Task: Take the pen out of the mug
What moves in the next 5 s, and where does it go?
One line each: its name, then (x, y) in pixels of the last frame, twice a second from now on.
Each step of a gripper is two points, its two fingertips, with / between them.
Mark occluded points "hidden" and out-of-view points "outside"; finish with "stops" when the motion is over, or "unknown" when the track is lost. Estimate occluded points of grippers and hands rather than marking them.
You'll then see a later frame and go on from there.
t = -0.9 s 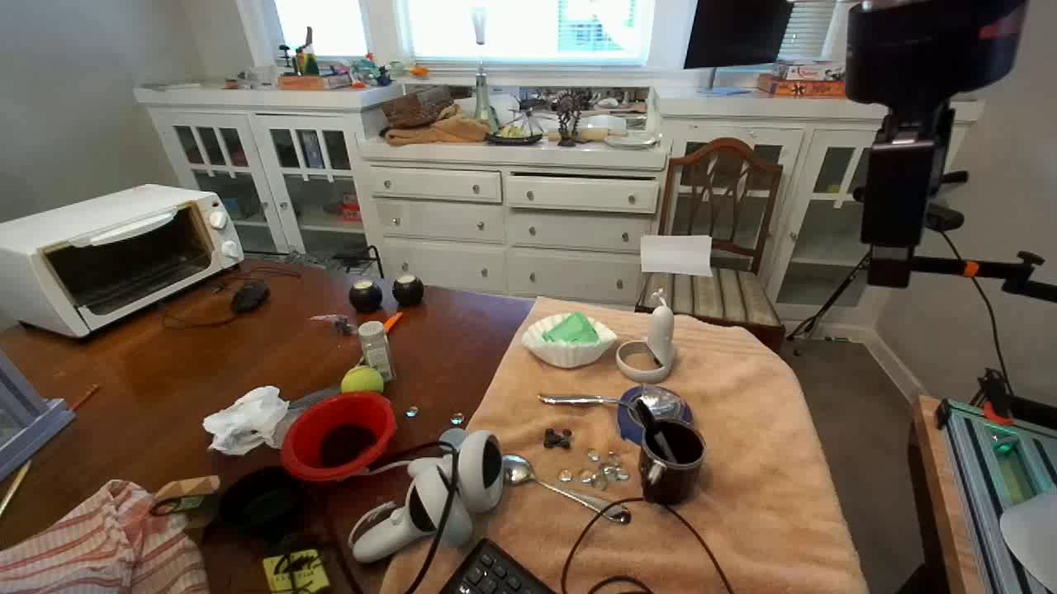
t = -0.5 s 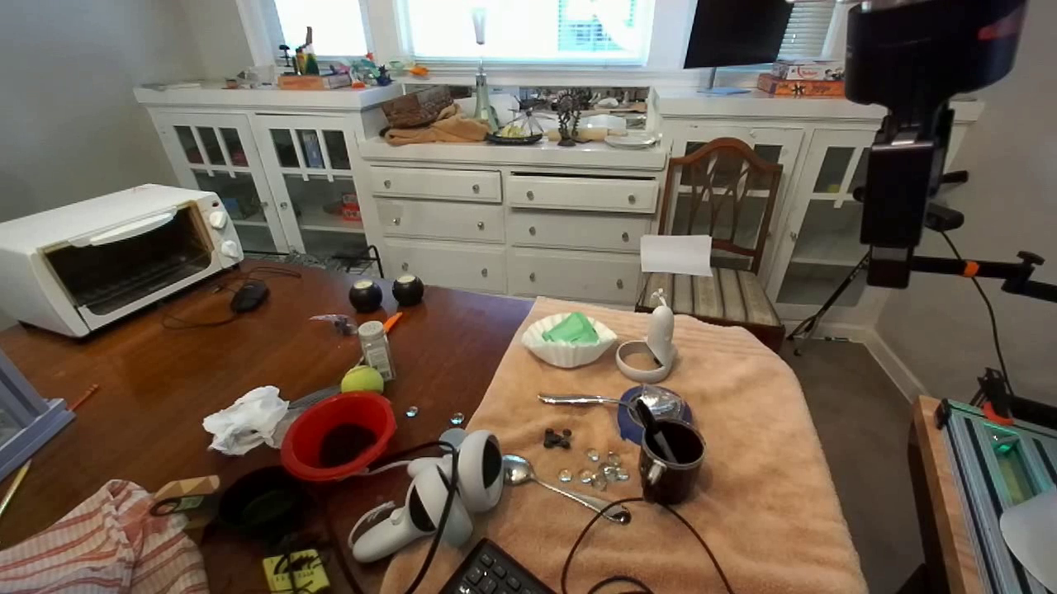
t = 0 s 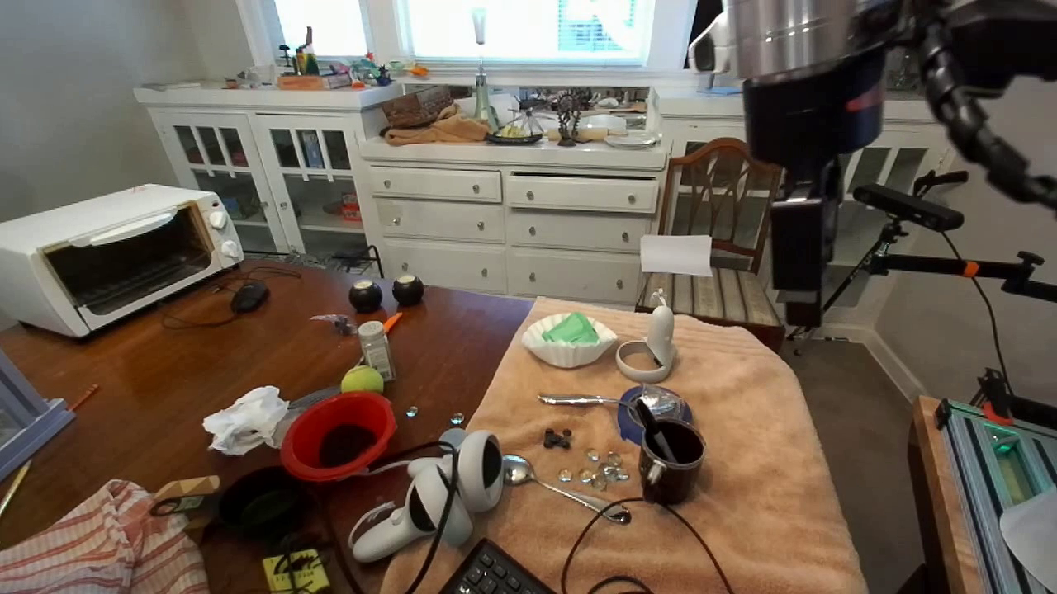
gray marker pen with black cap: (661, 439) (661, 439) (661, 439) (661, 439) (661, 439) (661, 439) (661, 441) (658, 441) (661, 414) (654, 377) (603, 380)
gripper: (813, 260)/(801, 318) (687, 319)/(659, 367) (657, 348)/(629, 394) (656, 352)/(628, 398) (656, 356)/(638, 402) (650, 386)/(638, 422) (644, 407)/(639, 427) (639, 409)/(637, 418) (640, 385)/(638, 392) (650, 319)/(646, 324) (599, 326)/(591, 328)

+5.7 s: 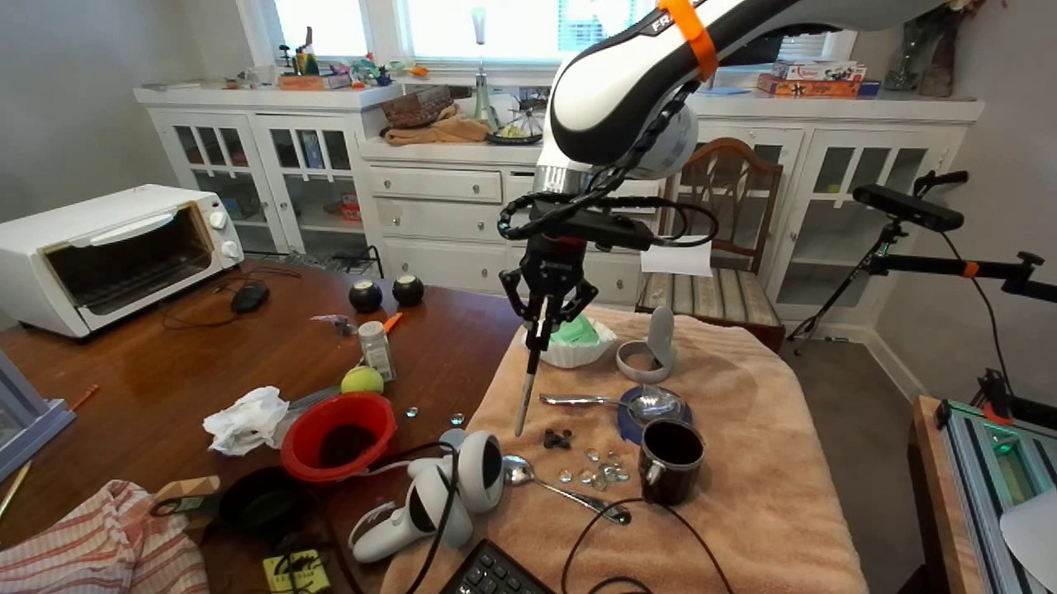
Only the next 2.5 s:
gripper: (543, 348)/(533, 347) (536, 358)/(527, 356) (540, 355)/(530, 355) (563, 345)/(523, 346) (576, 285)/(522, 300) (608, 256)/(571, 285)

